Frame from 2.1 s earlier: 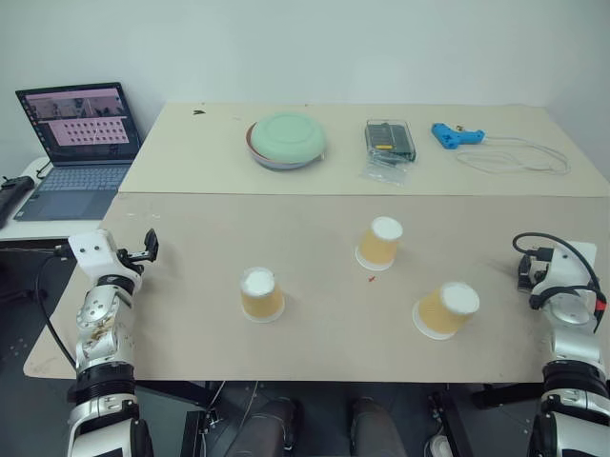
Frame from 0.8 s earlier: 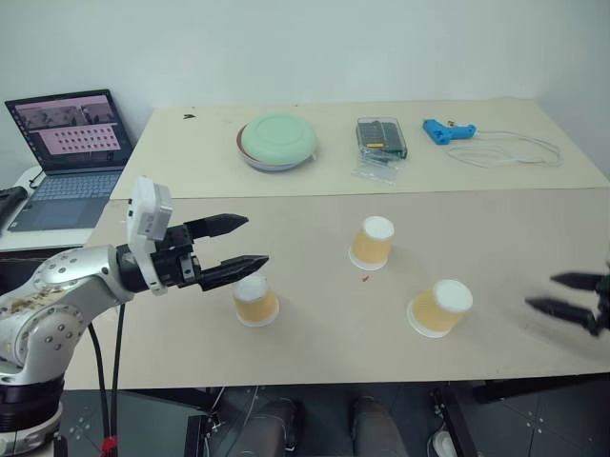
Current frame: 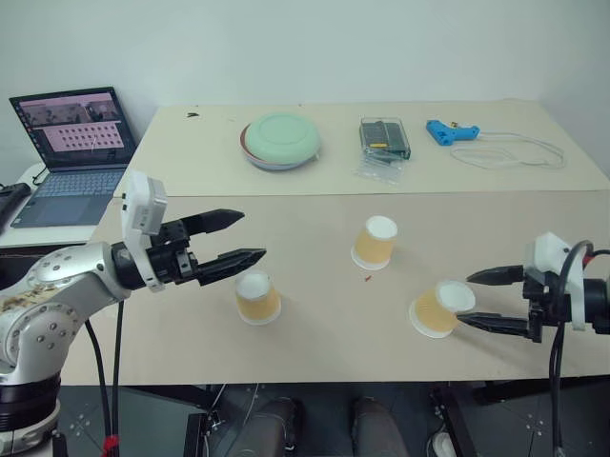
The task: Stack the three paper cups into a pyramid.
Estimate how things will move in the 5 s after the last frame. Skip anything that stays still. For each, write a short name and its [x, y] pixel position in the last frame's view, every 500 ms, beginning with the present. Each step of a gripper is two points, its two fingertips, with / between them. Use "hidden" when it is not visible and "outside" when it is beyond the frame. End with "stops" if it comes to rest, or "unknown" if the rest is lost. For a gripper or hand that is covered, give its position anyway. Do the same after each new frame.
yellow paper cup: [441, 309] [437, 312] [430, 305] [374, 285] [327, 272] [304, 257] [294, 251] stops
yellow paper cup: [375, 243] [375, 243] [373, 243] [373, 243] [370, 242] [364, 240] stops
yellow paper cup: [257, 298] [257, 298] [257, 298] [257, 297] [253, 297] [247, 296] stops
left gripper: [245, 215]/[267, 250] [241, 209]/[265, 246] [241, 206]/[265, 242] [237, 198]/[262, 232] [233, 194]/[260, 227] [232, 196]/[260, 229] [233, 197]/[261, 230] [235, 199]/[262, 231] [233, 199]/[259, 231] [227, 196]/[255, 229] [226, 196]/[254, 229]
right gripper: [465, 279]/[455, 316] [443, 284]/[437, 323] [438, 277]/[429, 312] [379, 256]/[373, 293] [328, 242]/[326, 281] [306, 229]/[302, 268] [305, 212]/[300, 248] [371, 194]/[357, 230] [417, 216]/[395, 244] [388, 211]/[367, 239] [373, 211]/[353, 238]

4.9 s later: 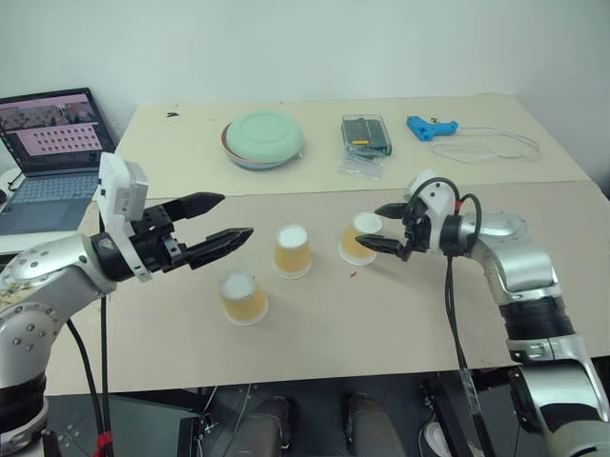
yellow paper cup: [293, 251] [290, 252] [288, 252] [287, 253] [282, 254] stops
yellow paper cup: [360, 239] [358, 239] [345, 232] [328, 241] [324, 251] stops
left gripper: [226, 196]/[254, 229] [225, 197]/[254, 229] [224, 197]/[253, 229] [224, 196]/[253, 229] [224, 197]/[253, 230] [224, 198]/[253, 230] [224, 202]/[253, 234] [222, 222]/[251, 253] [214, 259]/[242, 292] [223, 269]/[248, 302] [228, 267]/[250, 295]
right gripper: [374, 211]/[354, 238] [371, 211]/[352, 237] [356, 204]/[341, 229] [335, 213]/[325, 239] [329, 224]/[321, 250] [326, 229]/[316, 258] [332, 228]/[320, 262] [348, 227]/[342, 271] [341, 230]/[337, 278] [338, 237]/[335, 287] [341, 237]/[337, 286]

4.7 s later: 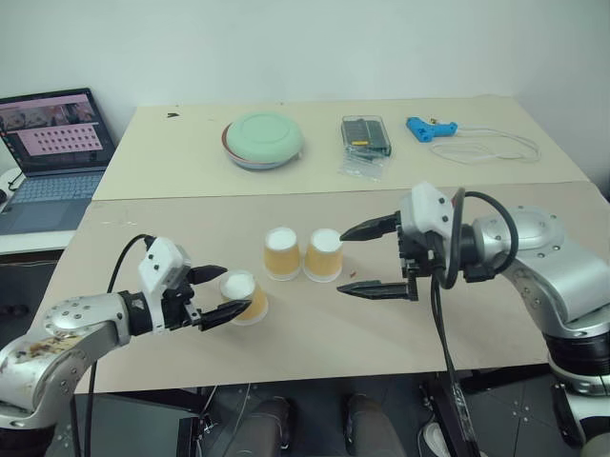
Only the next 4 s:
yellow paper cup: [244, 297] [242, 291] [242, 241] [268, 181] [302, 197] [305, 201] [306, 212] [305, 218] [302, 218]
left gripper: [229, 269]/[253, 302] [228, 265]/[249, 291] [225, 209]/[246, 240] [249, 145]/[267, 180] [293, 165]/[303, 192] [300, 168]/[306, 198] [301, 177]/[305, 212] [300, 175]/[303, 212] [286, 144]/[290, 178]
right gripper: [338, 239]/[335, 288] [342, 235]/[337, 284] [349, 231]/[342, 277] [359, 226]/[348, 269] stops

